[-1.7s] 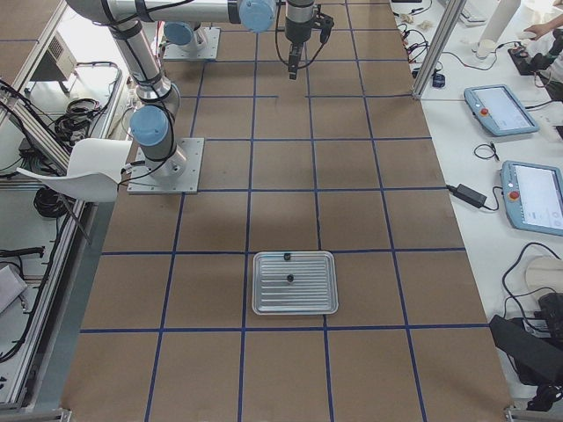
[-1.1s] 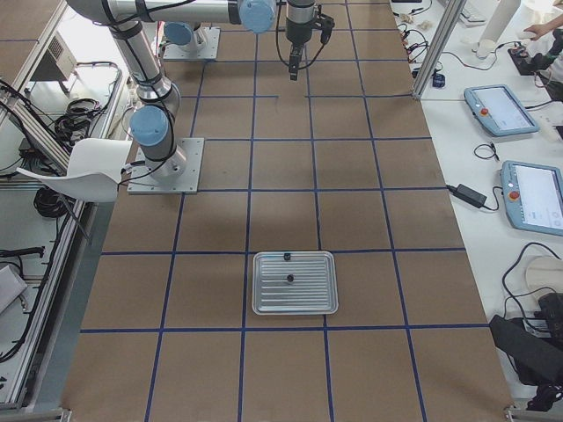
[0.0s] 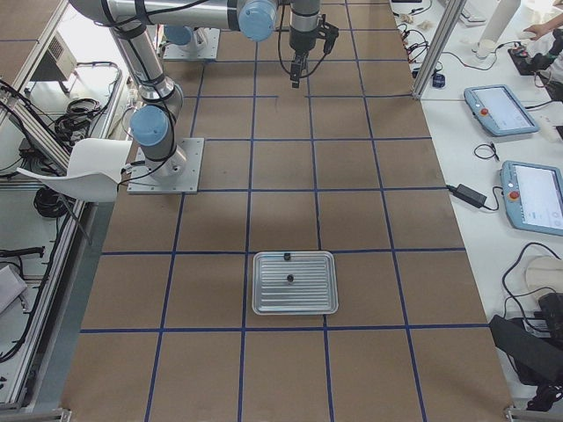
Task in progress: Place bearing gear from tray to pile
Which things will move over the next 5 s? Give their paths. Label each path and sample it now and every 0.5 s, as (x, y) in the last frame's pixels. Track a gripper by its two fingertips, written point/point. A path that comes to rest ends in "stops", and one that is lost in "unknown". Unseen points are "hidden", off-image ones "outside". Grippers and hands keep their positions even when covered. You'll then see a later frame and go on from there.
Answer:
small black bearing gear: (290, 278) (290, 278) (290, 278) hidden hidden hidden hidden (288, 281) (300, 248) (322, 187) hidden
robot's right gripper: (302, 69)/(295, 86) (309, 111)/(298, 131) (311, 182)/(300, 206) (312, 236)/(303, 260) (298, 258)/(288, 282) (295, 269)/(284, 291) (293, 272)/(285, 290) (290, 278)/(287, 284) (300, 261)/(298, 267) (328, 189)/(326, 194) (329, 127)/(327, 132)

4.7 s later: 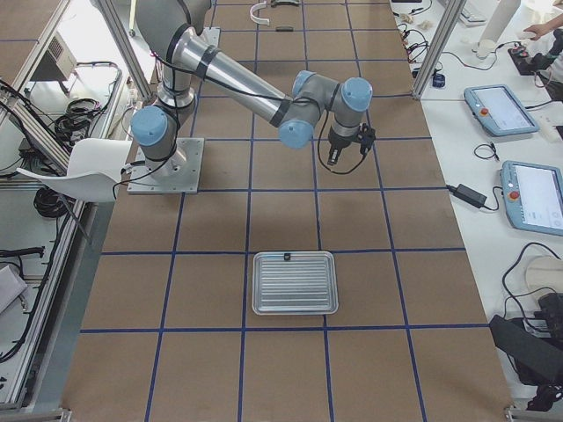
small black bearing gear: (331, 163) hidden hidden hidden hidden hidden hidden hidden hidden (288, 91) (290, 89)
robot's left gripper: outside outside outside outside (299, 10)/(301, 20) (289, 46)/(293, 55) (282, 70)/(286, 80) (284, 81)/(288, 92) (286, 84)/(290, 95) (287, 86)/(290, 96) (287, 92)/(288, 96)
robot's right gripper: (332, 161)/(331, 166) (322, 110)/(320, 115) (302, 90)/(301, 94) (289, 88)/(287, 92) (286, 87)/(285, 92) (299, 83)/(295, 97) (317, 101)/(315, 119) (319, 144)/(324, 165) (305, 184)/(321, 204) (288, 215)/(311, 229) (284, 249)/(311, 259)

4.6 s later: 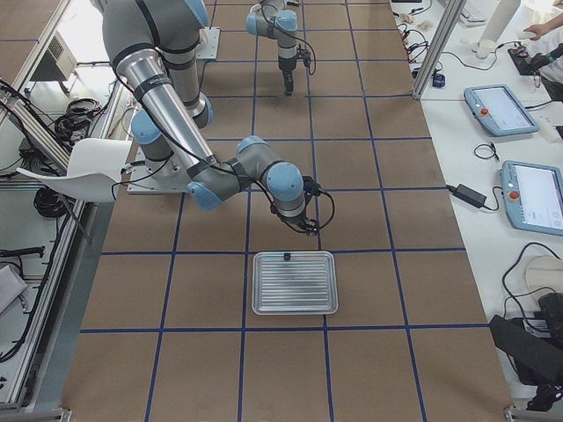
small black bearing gear: (288, 91) (291, 88) (294, 77) (297, 50) (300, 22) (301, 18) (302, 17) (303, 16) (301, 18) stops
small black bearing gear: (287, 257) hidden hidden hidden hidden hidden hidden (289, 244) (302, 197) (317, 141) hidden
robot's left gripper: (287, 86)/(289, 97) (287, 92)/(288, 95) (298, 78)/(299, 82) (306, 45)/(306, 49) (303, 22)/(302, 25) (299, 17)/(299, 20) (299, 14)/(298, 21) (304, 9)/(302, 18) outside/(303, 10) outside/(298, 5) outside/(296, 4)
robot's right gripper: (286, 218)/(310, 232) (284, 253)/(311, 262) (278, 257)/(304, 265) (275, 255)/(301, 261) (276, 254)/(302, 260) (279, 256)/(297, 261) (285, 257)/(293, 259) (288, 243)/(295, 245) (306, 196)/(312, 199) (316, 139)/(321, 142) (307, 106)/(311, 110)

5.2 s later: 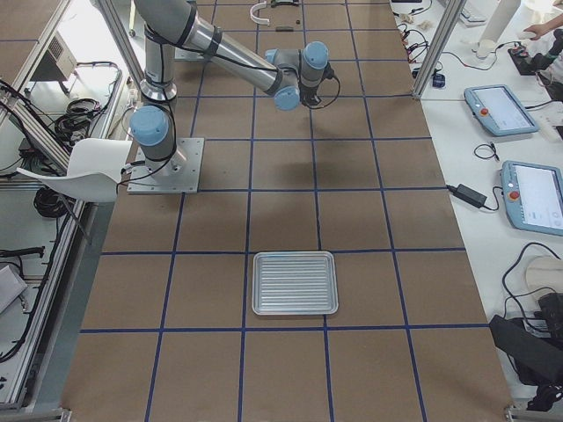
robot's left gripper: outside/(295, 5) outside/(295, 5) outside/(295, 7) (289, 12)/(287, 23) (283, 47)/(283, 58) (286, 70)/(286, 82) (288, 79)/(288, 92) (286, 84)/(286, 95) (287, 88)/(287, 91) (294, 68)/(294, 71) (287, 33)/(286, 36)
robot's right gripper: (299, 98)/(302, 101) (286, 83)/(290, 86) (285, 86)/(288, 90) (289, 81)/(301, 95) (300, 93)/(308, 111) (298, 80)/(301, 100) (295, 70)/(292, 89) stops

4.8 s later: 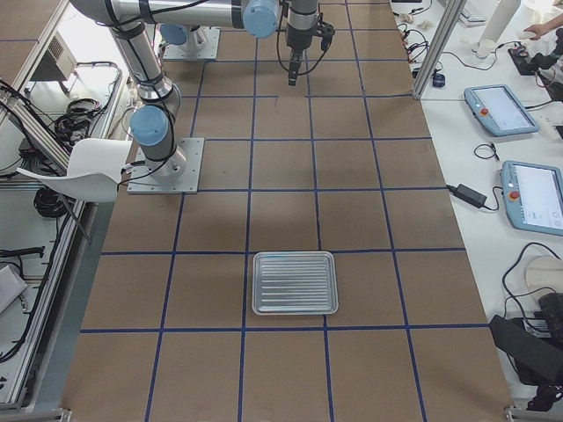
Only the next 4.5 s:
robot's left gripper: (290, 45)/(289, 48) (284, 15)/(283, 17) (292, 9)/(291, 12) (295, 14)/(294, 16) (296, 5)/(293, 13) outside outside outside outside/(295, 2) outside/(293, 2)

